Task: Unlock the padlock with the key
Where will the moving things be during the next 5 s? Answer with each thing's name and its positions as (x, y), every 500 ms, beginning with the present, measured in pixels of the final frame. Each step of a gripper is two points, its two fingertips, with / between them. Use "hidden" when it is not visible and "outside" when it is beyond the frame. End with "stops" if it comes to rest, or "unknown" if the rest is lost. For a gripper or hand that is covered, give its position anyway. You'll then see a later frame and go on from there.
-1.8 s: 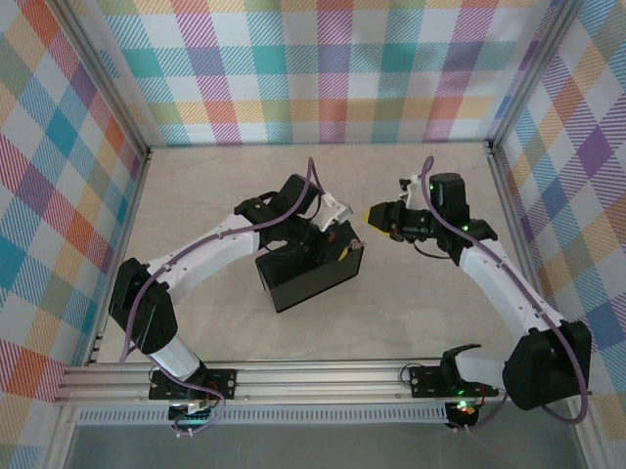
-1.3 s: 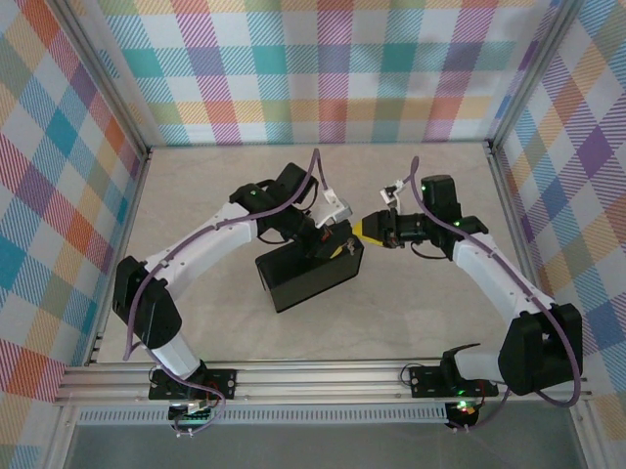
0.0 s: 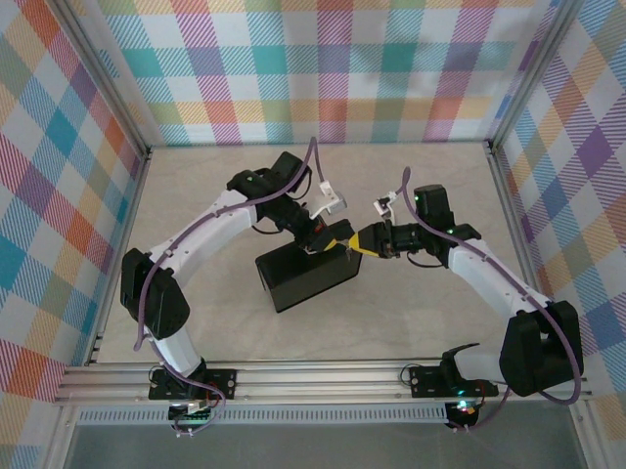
robot's left gripper: (334, 244)/(334, 244) (334, 247)/(334, 247) (333, 246)/(333, 246) (332, 246)/(332, 246) (333, 245)/(333, 245) (331, 246)/(331, 246) (319, 231)/(325, 239) (312, 231)/(319, 247) (316, 232)/(321, 250) (319, 232)/(325, 251) (319, 231)/(325, 258)

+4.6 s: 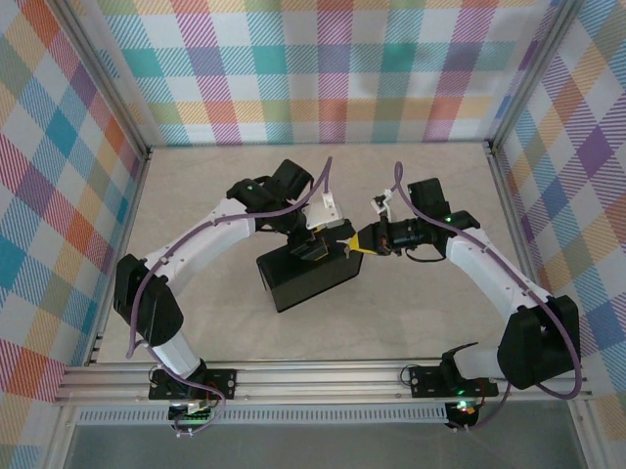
robot's left gripper: (319, 232)/(325, 251) (319, 232)/(325, 258) (318, 231)/(323, 256) (320, 228)/(324, 261) (324, 232)/(326, 256) (324, 240)/(325, 252) (323, 241)/(323, 249) (322, 247)/(322, 254) stops

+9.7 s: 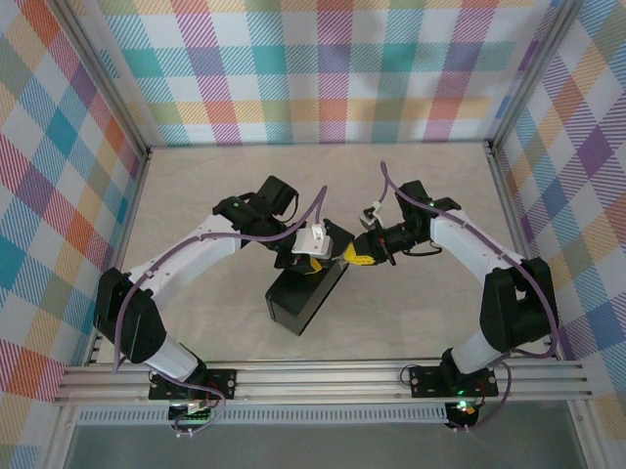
robot's right gripper: (347, 259)/(347, 259) (343, 260)/(343, 260) (343, 260)/(343, 260) (341, 260)/(341, 260) (337, 264)/(337, 264) (331, 262)/(332, 264) (351, 246)/(355, 249) (338, 257)/(340, 247) (335, 260)/(337, 249) (332, 264)/(333, 252) (328, 265)/(329, 255)

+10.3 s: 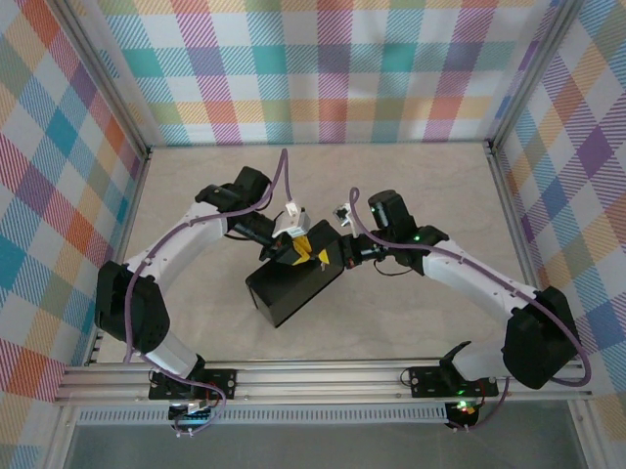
black metal box: (295, 274) (294, 271) (293, 271) (293, 271) (292, 271) (288, 268) (287, 260) (292, 256) (297, 252) (303, 248) (307, 245)
small padlock: (309, 256) (307, 254) (304, 253) (301, 253) (298, 253) (294, 251) (293, 244) (298, 238) (303, 234) (309, 230) (313, 226)
robot's left gripper: (310, 253)/(309, 258) (311, 246)/(310, 253) (307, 235)/(307, 243) (281, 204)/(296, 231) (252, 177)/(281, 191) (229, 181)/(261, 184) (224, 226)/(257, 219) (246, 243)/(274, 236) (251, 243)/(279, 238) (250, 242)/(280, 236) (274, 246)/(303, 243)
robot's right gripper: (321, 257)/(321, 257) (320, 255)/(320, 255) (320, 255)/(321, 254) (313, 245)/(320, 241) (308, 258)/(318, 247) (306, 254)/(313, 245) (304, 245)/(310, 239) (306, 239)/(315, 233) (310, 236)/(316, 230) (322, 229)/(329, 225) (327, 218)/(333, 217)

